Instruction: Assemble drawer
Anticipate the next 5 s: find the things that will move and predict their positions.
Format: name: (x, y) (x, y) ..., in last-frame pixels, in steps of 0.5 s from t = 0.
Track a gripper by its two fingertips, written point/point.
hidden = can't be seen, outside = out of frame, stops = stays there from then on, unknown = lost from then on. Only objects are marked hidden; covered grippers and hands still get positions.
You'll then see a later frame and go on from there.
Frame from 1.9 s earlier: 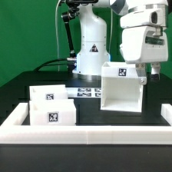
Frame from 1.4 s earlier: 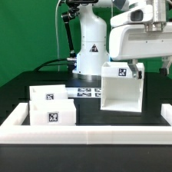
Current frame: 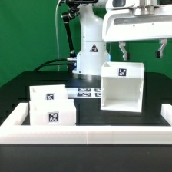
white drawer housing: (122, 87) (122, 87) (123, 87) (123, 87) (125, 88) (126, 92) (127, 95) (128, 98) (133, 101) (135, 100) (137, 98)
gripper: (130, 59)/(156, 57) (128, 63)/(152, 63) (134, 70)/(154, 69) (143, 72)/(146, 72) (144, 72)/(145, 72) (146, 75)/(147, 75) (146, 78)/(147, 78) (146, 79)/(148, 79) (154, 82)/(156, 82) (158, 81)/(160, 81) (159, 79)/(161, 79)

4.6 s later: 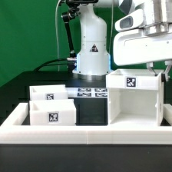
white drawer housing: (135, 99) (138, 98) (143, 98) (148, 99) (152, 101) (154, 101) (151, 102) stops
gripper: (160, 81)/(161, 81) (160, 79)/(161, 78) (157, 79)/(159, 78) (160, 78)/(161, 77) (163, 81)/(163, 81) (165, 82)/(166, 82) (162, 83)/outside (148, 66)/(168, 59) (138, 68)/(164, 60) (127, 68)/(158, 62) (95, 69)/(125, 68)

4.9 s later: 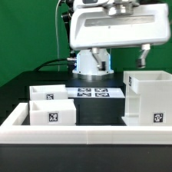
white drawer with knob: (52, 113) (52, 113) (52, 113) (52, 113) (52, 113) (52, 113) (52, 113) (52, 113) (54, 112) (59, 112) (66, 112)
gripper: (104, 69)/(135, 67) (71, 75)/(102, 74) (70, 84)/(99, 81) (56, 94)/(85, 91) (52, 97)/(79, 94) (53, 108)/(80, 107) (57, 114)/(82, 112) (67, 113)/(73, 113) (69, 113)/(71, 113) (77, 111)/(78, 111) (77, 111)/(78, 110)

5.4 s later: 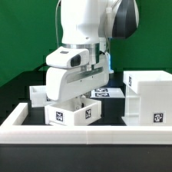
white drawer with knob: (73, 112) (84, 114) (95, 114) (106, 115) (112, 115) (114, 116) (117, 116) (122, 116) stops
gripper: (81, 109)/(82, 108) (80, 109)/(81, 109) (83, 110)/(83, 109) (98, 111)/(98, 110) (99, 111)/(99, 111) (103, 113)/(103, 112) (107, 113)/(106, 112) (111, 113)/(111, 112) (112, 113)/(111, 112) (111, 113)/(110, 110) (108, 100)/(107, 92)

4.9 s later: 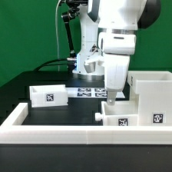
white drawer with knob: (122, 117) (122, 117) (122, 117) (122, 117) (122, 117) (131, 116) (136, 116) (136, 116) (137, 117) (139, 117) (142, 117)
gripper: (110, 103)/(109, 95) (96, 104)/(95, 95) (90, 110)/(88, 100) (93, 122)/(90, 111) (92, 124)/(90, 113) (106, 123)/(103, 112) (110, 124)/(110, 113) (115, 124)/(111, 113) (111, 122)/(111, 112) (115, 122)/(111, 113) (118, 123)/(114, 113)

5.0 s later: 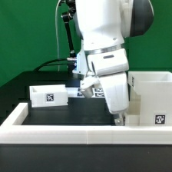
white drawer with knob: (142, 117) (145, 117) (148, 117) (149, 117) stops
gripper: (118, 123)/(114, 113) (128, 123)/(123, 113) (97, 123)/(96, 113) (72, 107)/(76, 99) (63, 101)/(69, 93) (60, 101)/(73, 93) (49, 92)/(69, 87) (46, 86)/(68, 83) (47, 89)/(69, 86) (50, 96)/(70, 94) (55, 97)/(68, 96)

